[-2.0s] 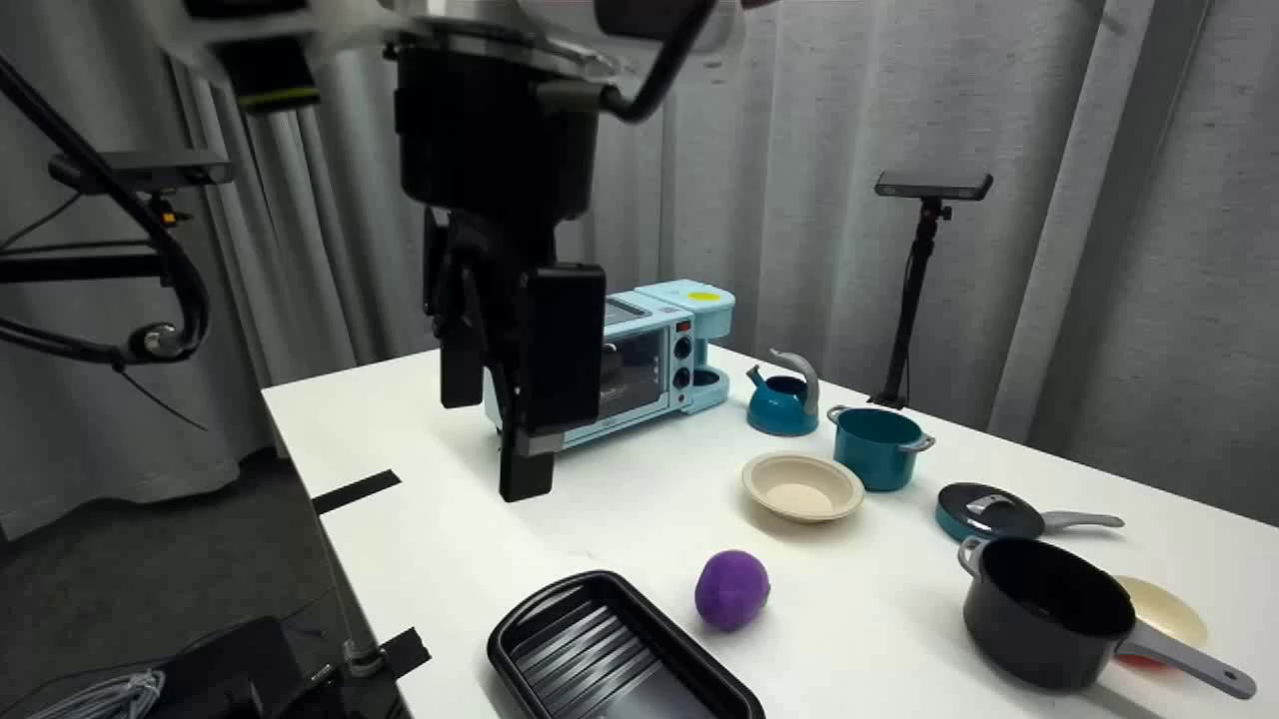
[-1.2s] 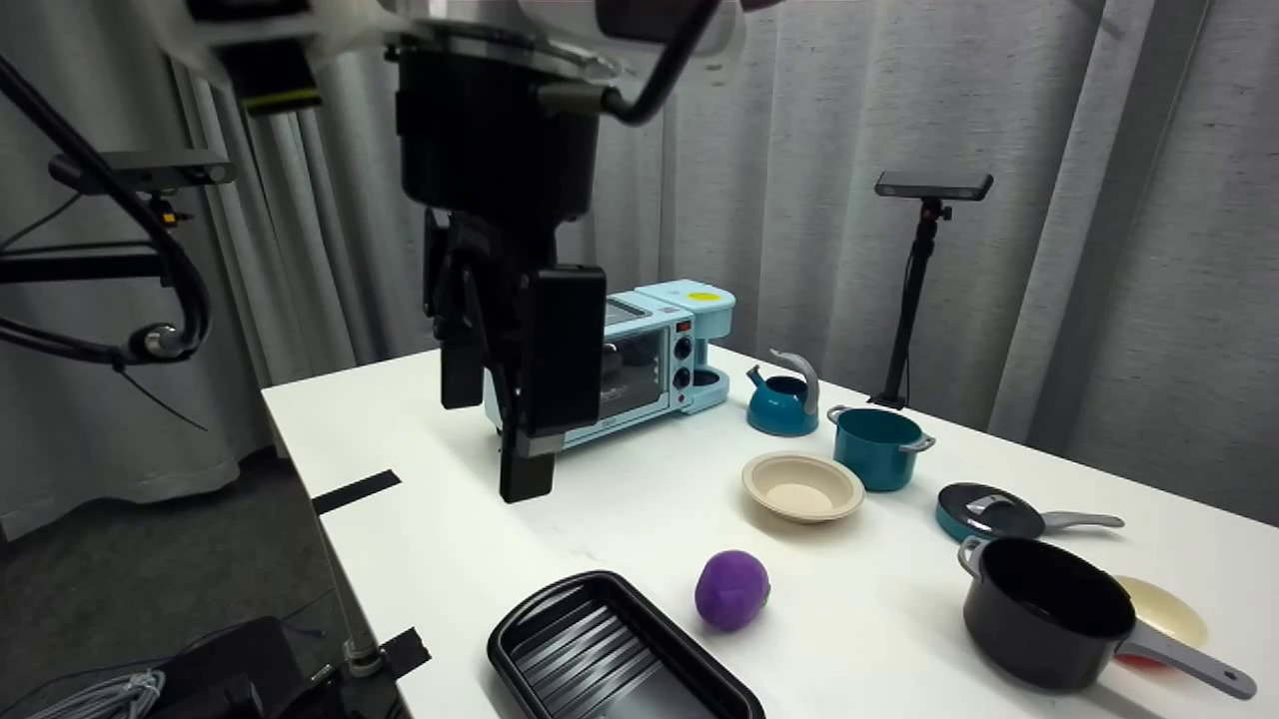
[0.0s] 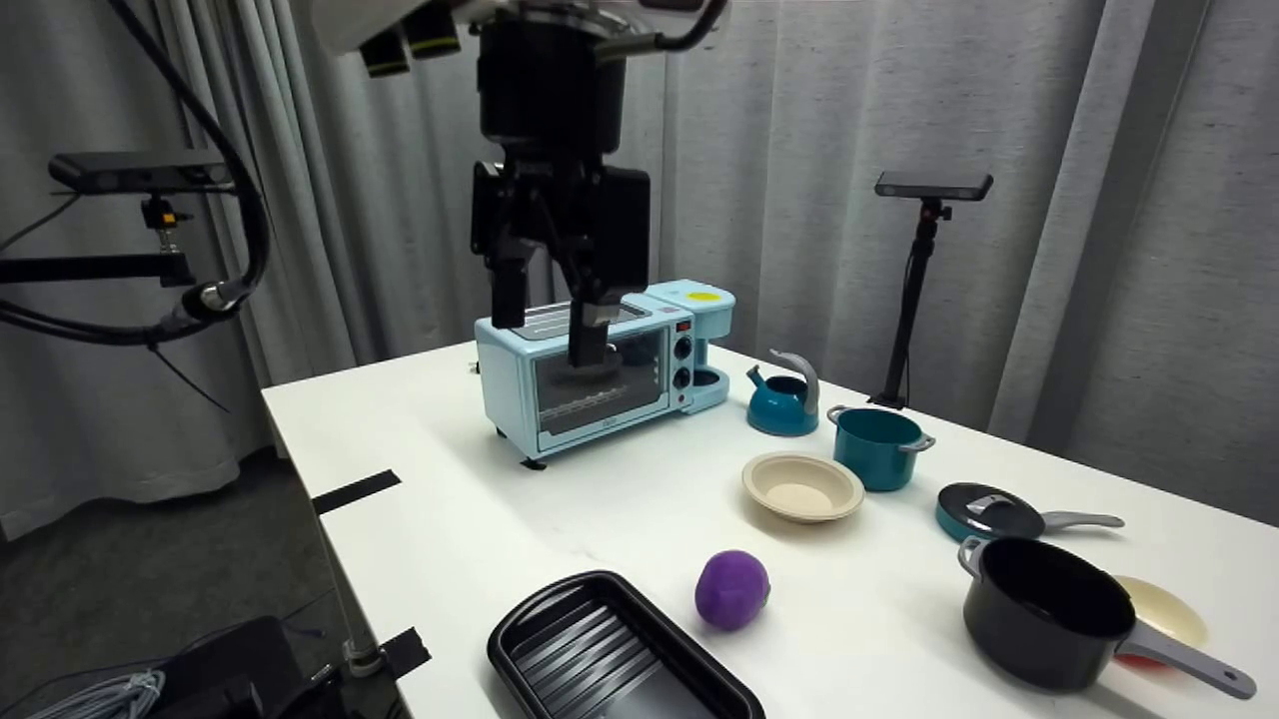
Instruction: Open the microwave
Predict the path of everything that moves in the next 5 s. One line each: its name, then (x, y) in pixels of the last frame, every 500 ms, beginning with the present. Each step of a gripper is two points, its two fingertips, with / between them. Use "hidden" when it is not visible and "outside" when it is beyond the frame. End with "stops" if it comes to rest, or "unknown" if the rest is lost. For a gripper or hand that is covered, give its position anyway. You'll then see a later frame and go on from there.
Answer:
gripper: (587, 364)/(514, 330) (624, 323)/(549, 305) (649, 310)/(577, 296) (660, 297)/(588, 286) (660, 300)/(588, 288) (639, 312)/(571, 302) (639, 320)/(577, 311) (652, 322)/(595, 313) (665, 327)/(611, 319) (674, 331)/(621, 324) (658, 353)/(606, 346)

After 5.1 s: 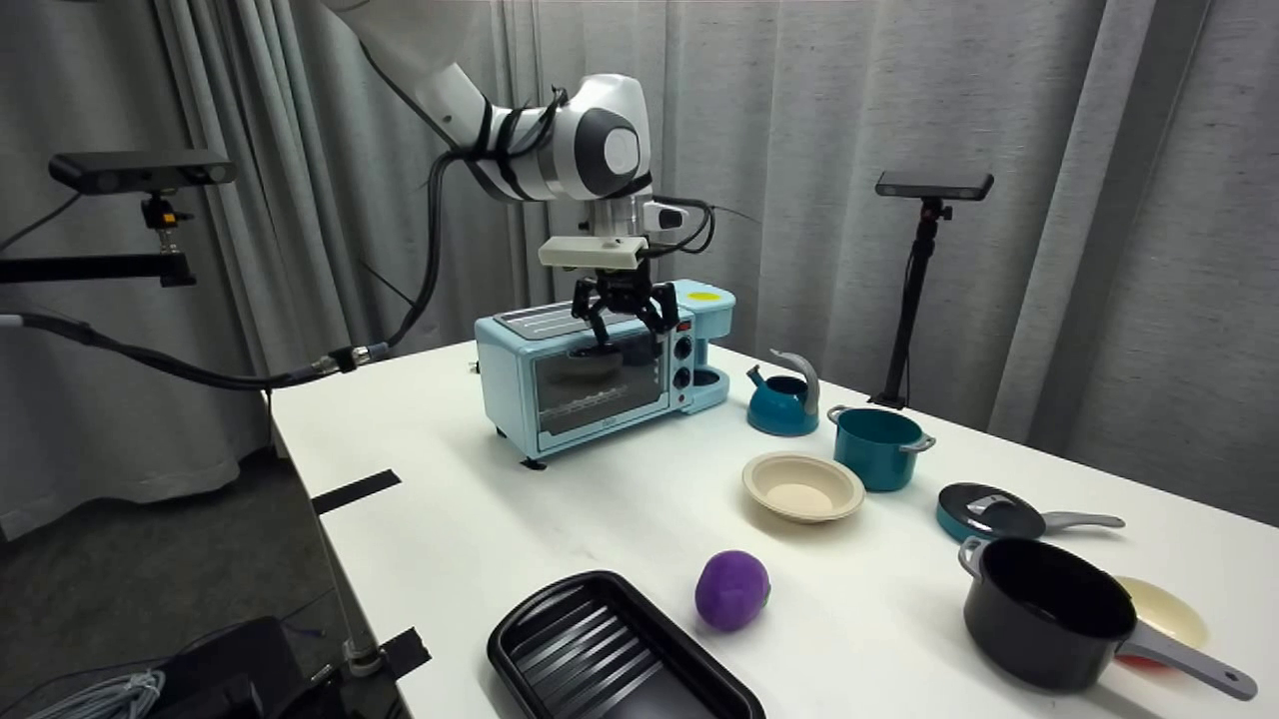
glass oven door with black handle: (600, 382) (601, 382) (605, 383) (609, 387) (615, 393) (623, 404) (630, 418) (634, 431) (636, 440) (636, 448) (636, 451)
gripper: (657, 355)/(605, 348) (661, 357)/(609, 351) (674, 368)/(621, 363) (680, 380)/(628, 376) (691, 387)/(638, 385) (709, 402)/(655, 405) (720, 419)/(666, 426) (727, 433)/(674, 445) (706, 452)/(656, 465) (701, 454)/(651, 468) (704, 437)/(654, 451)

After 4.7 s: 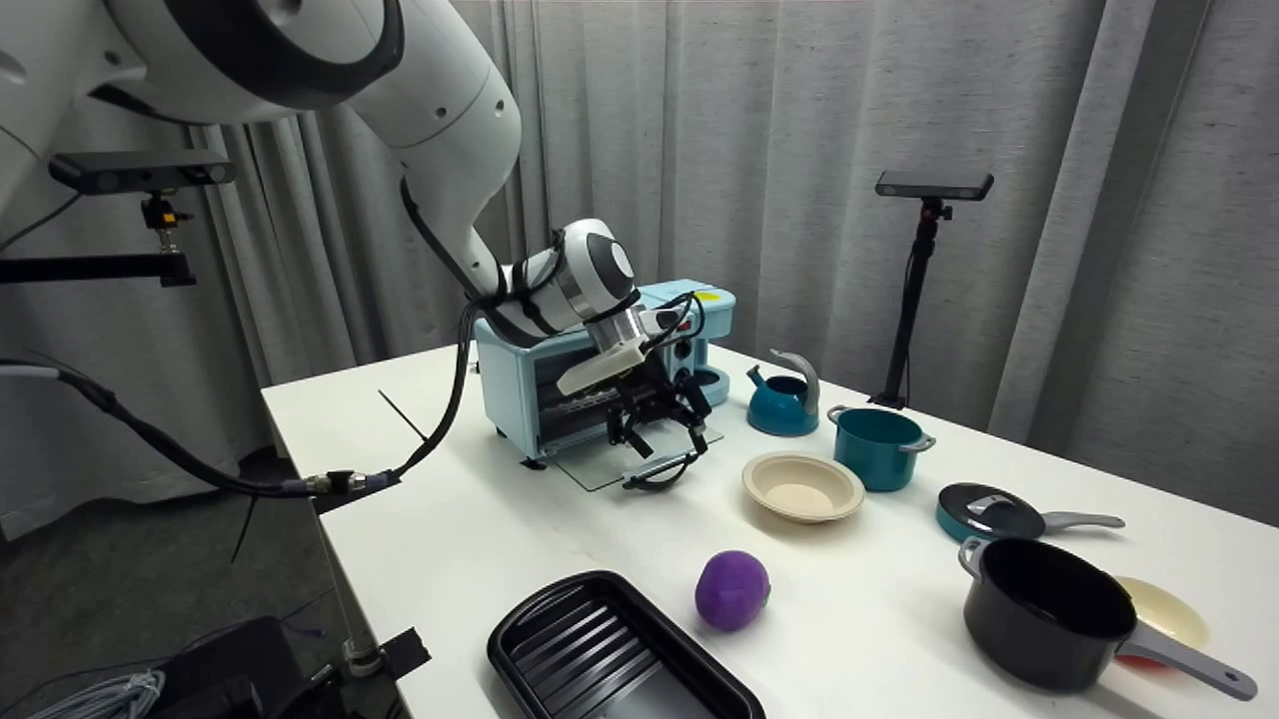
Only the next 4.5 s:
gripper: (702, 450)/(652, 464) (704, 423)/(655, 437) (694, 399)/(646, 408) (688, 366)/(639, 374) (685, 339)/(634, 346) (669, 315)/(616, 322) (648, 314)/(593, 322) stops

